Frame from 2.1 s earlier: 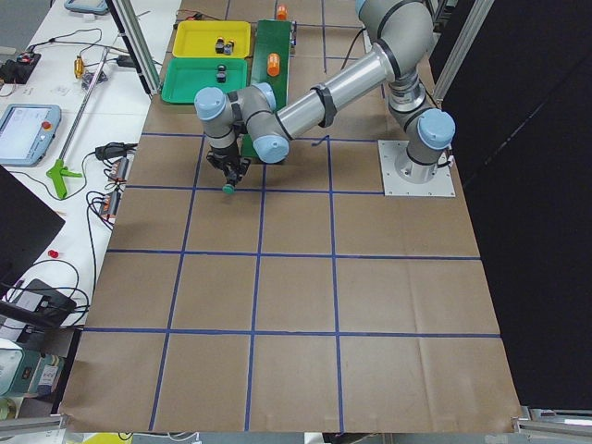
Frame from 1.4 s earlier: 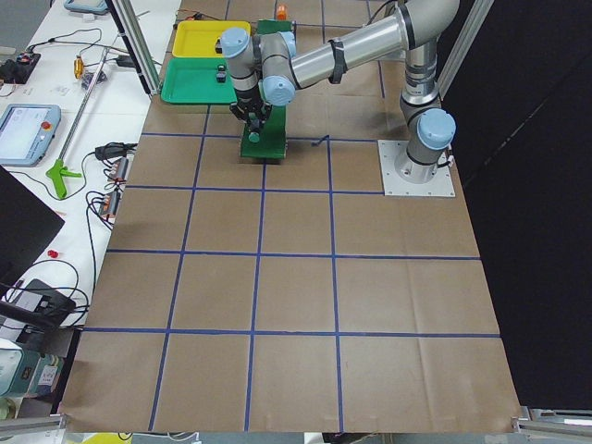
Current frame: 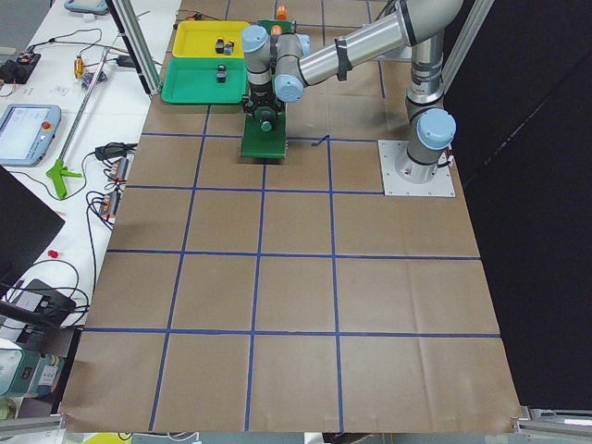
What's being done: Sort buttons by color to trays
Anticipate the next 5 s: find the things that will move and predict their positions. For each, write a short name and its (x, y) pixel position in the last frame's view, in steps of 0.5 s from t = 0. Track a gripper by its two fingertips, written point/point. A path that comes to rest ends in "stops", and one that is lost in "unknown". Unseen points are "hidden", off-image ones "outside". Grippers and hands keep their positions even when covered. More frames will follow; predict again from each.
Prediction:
green push button: (266, 122) (267, 114) (268, 105) (268, 97) (269, 88) (270, 78) (270, 70) (271, 62) (272, 54) (271, 46) (269, 38)
robot's left gripper: (255, 120)/(276, 119) (260, 110)/(284, 103) (276, 93)/(293, 78) (287, 83)/(292, 66) (292, 79)/(294, 61) stops
robot's right gripper: outside outside (286, 5)/outside (288, 8)/outside (291, 7)/outside (293, 8)/(275, 1) (287, 18)/(267, 13) (278, 34)/(259, 30) (281, 48)/(261, 43) (279, 46)/(266, 43) (276, 40)/(268, 39)

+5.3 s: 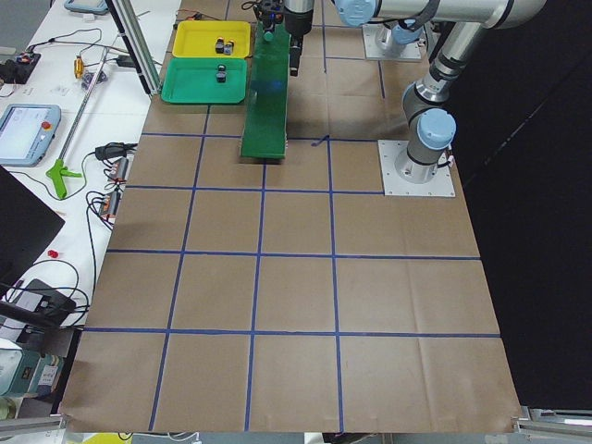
green push button: (268, 32) (257, 13) (237, 28) (217, 44) (201, 59) (204, 71) stops
robot's right gripper: (273, 35)/(265, 33) (262, 14)/(253, 12) (240, 23)/(231, 19) (213, 45)/(204, 42) (206, 61)/(197, 59) (211, 60)/(190, 55) (223, 24)/(203, 16) outside outside outside outside

